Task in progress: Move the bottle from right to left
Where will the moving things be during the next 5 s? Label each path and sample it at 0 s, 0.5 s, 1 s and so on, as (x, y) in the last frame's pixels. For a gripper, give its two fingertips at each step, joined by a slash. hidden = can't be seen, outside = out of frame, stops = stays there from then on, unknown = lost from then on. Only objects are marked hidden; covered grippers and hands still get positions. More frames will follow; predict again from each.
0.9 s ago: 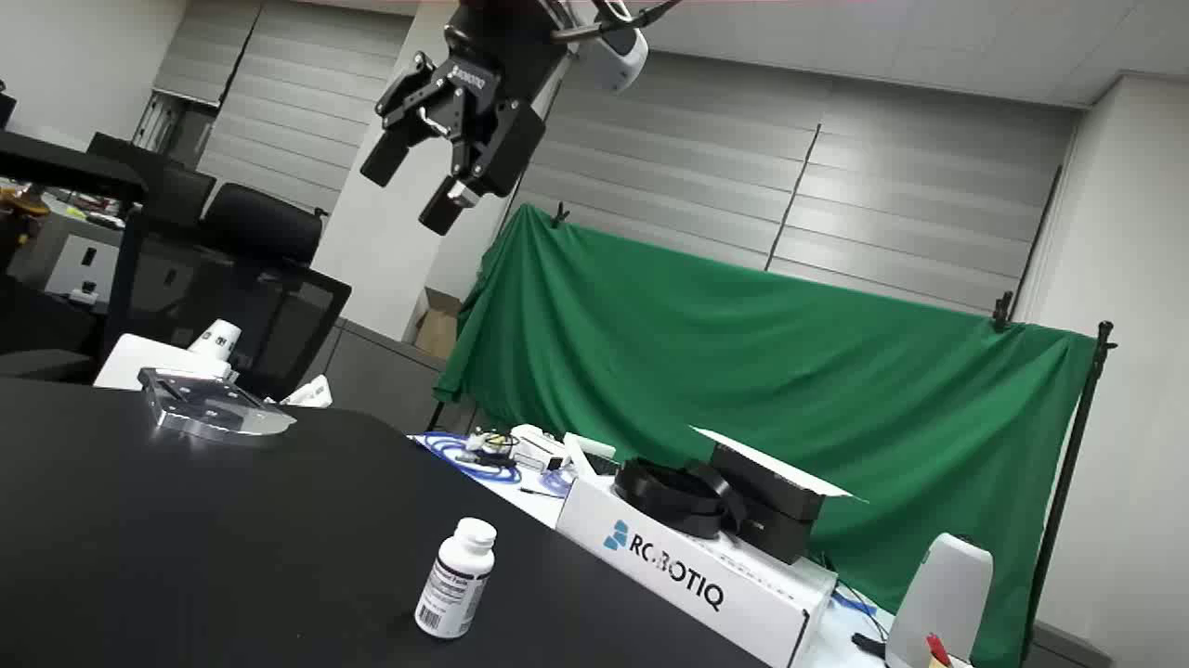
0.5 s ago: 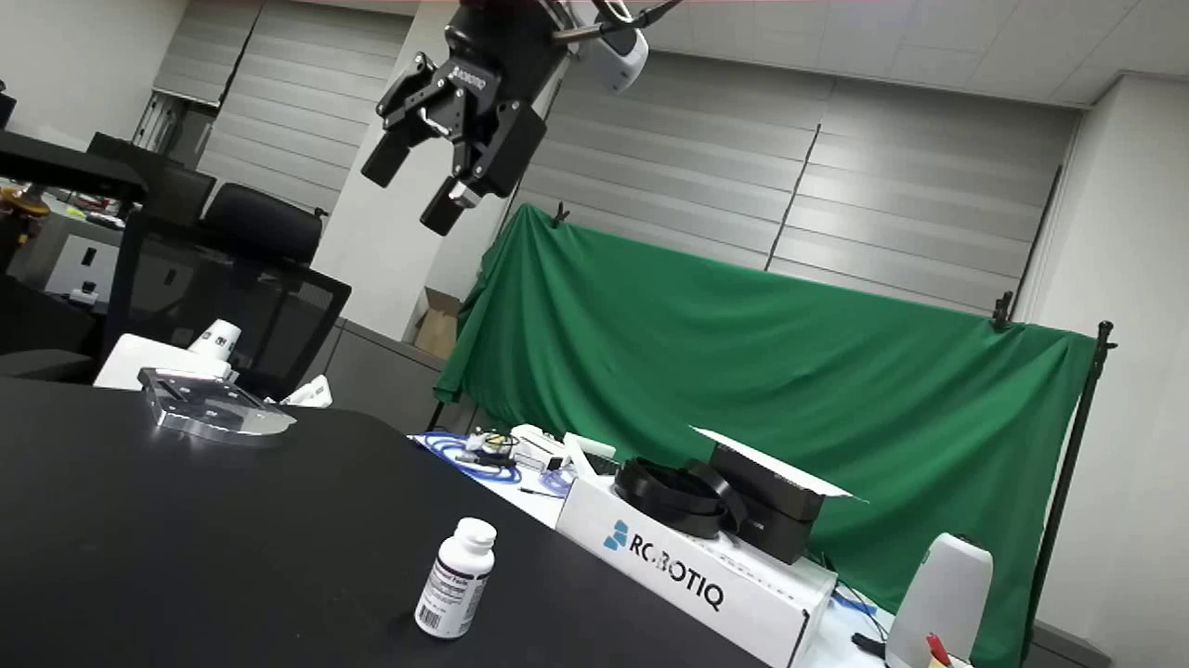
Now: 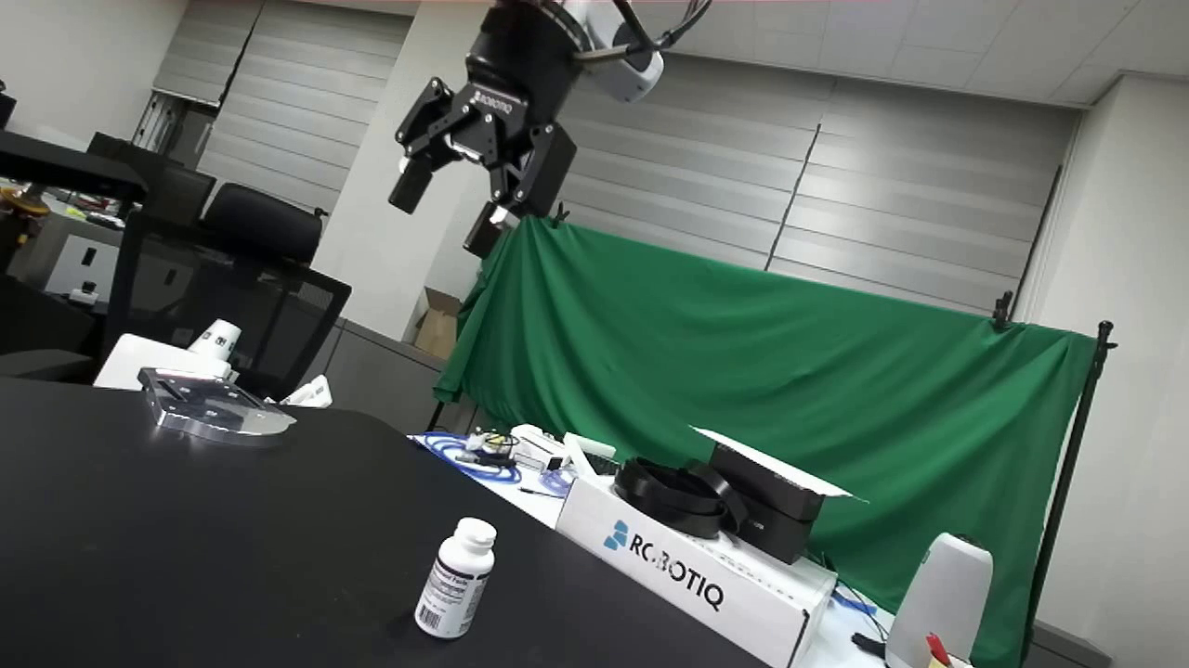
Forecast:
white pill bottle: (455, 579) (455, 579) (455, 579) (455, 579) (455, 579) (455, 579) (453, 577) (450, 575) (448, 573) (456, 548) (461, 505)
gripper: (472, 251)/(403, 210) (564, 324)/(487, 286) (614, 403)/(541, 375) (588, 437)/(520, 408) (572, 449)/(504, 419) (566, 481)/(496, 452) (529, 539)/(460, 504) (512, 544)/(455, 514) (490, 539)/(462, 522) (485, 535)/(457, 518) (506, 471)/(477, 458)

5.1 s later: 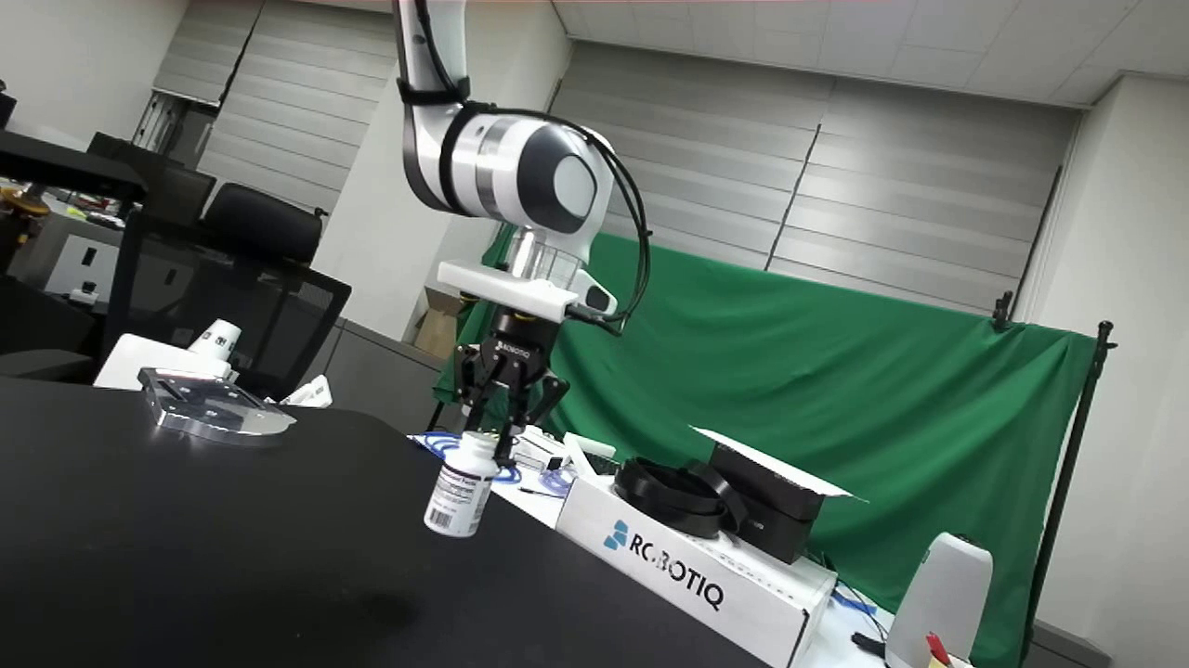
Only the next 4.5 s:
white pill bottle: (461, 486) (410, 439) (370, 406) (341, 392) (310, 384) (287, 386) (268, 391) (260, 397) stops
gripper: (500, 455)/(472, 442) (445, 408)/(416, 399) (397, 376)/(367, 369) (362, 364)/(333, 358) (326, 353)/(298, 346) (313, 360)/(285, 354) (294, 364)/(267, 357) (289, 370)/(261, 363) (307, 365)/(264, 354) (363, 326)/(307, 312)

